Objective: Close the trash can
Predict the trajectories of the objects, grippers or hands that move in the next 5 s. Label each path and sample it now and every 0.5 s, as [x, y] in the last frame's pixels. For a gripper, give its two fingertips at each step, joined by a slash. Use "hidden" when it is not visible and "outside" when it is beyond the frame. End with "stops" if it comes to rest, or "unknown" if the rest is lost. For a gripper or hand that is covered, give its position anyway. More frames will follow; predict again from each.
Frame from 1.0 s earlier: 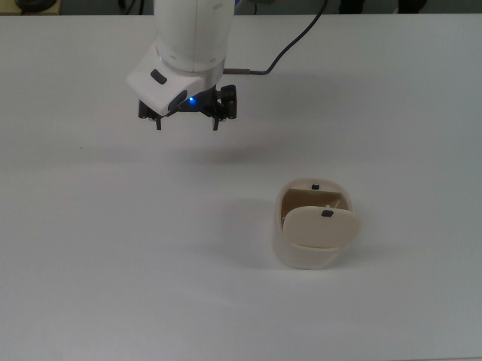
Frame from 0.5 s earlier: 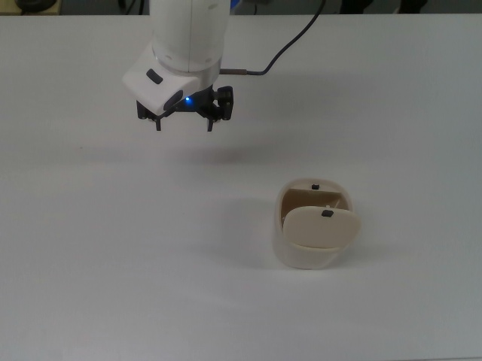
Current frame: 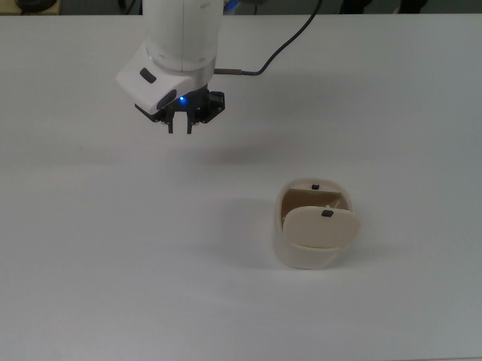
gripper: [170, 129]/[191, 130] [181, 130]/[181, 130] [186, 130]/[187, 130] [208, 159]/[209, 159] [264, 194]/[264, 194] [311, 214]/[312, 214] [328, 213]/[329, 213] [318, 203]/[318, 203] [317, 197]/[317, 197] [282, 150]/[283, 149] [168, 96]/[200, 96]

